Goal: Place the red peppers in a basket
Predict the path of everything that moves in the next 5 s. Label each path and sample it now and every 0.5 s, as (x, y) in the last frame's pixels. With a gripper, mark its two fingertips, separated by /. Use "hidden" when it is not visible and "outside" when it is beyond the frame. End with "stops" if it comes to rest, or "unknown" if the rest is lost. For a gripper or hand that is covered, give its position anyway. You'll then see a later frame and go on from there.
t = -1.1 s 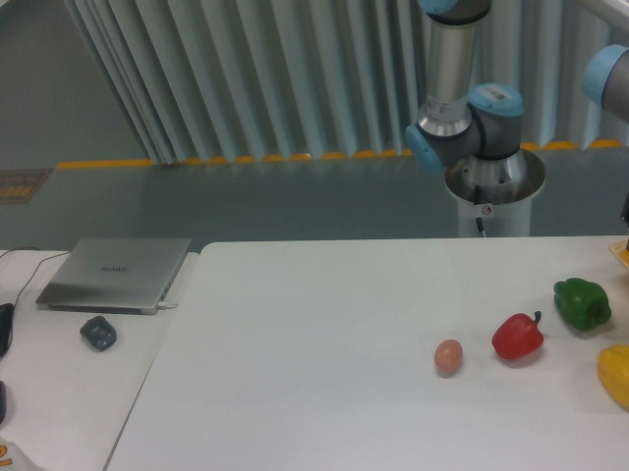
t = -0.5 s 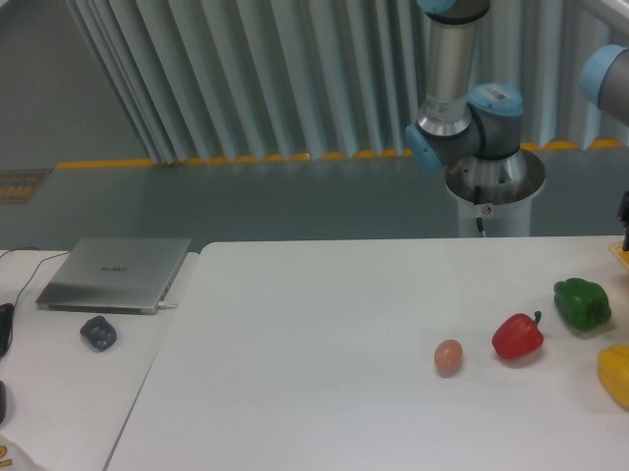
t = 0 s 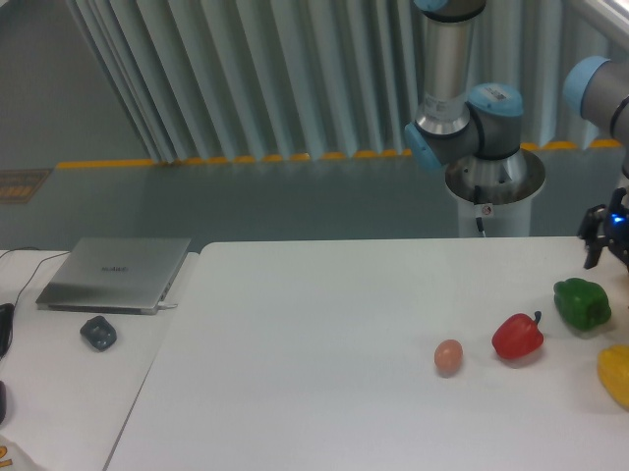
red bell pepper: (518, 337) (518, 337) (518, 337) (518, 337) (518, 337) (516, 337) (513, 337) (511, 336) (528, 325) (586, 290) hidden
gripper: outside/(589, 270) (597, 314)/(542, 287) (553, 313)/(505, 287) (544, 319)/(499, 292) (532, 342)/(490, 313) (539, 343)/(498, 314) (534, 349)/(495, 320) (526, 346)/(504, 329) (538, 340)/(514, 325) (601, 303)/(571, 289) outside

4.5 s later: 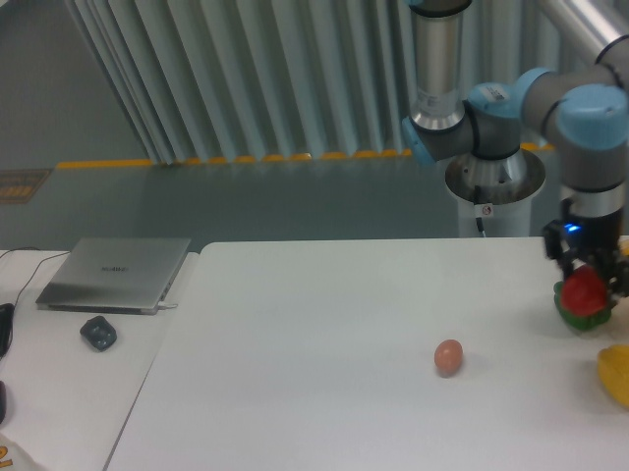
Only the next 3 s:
gripper: (601, 303)/(571, 289) outside outside outside outside outside outside/(621, 242)

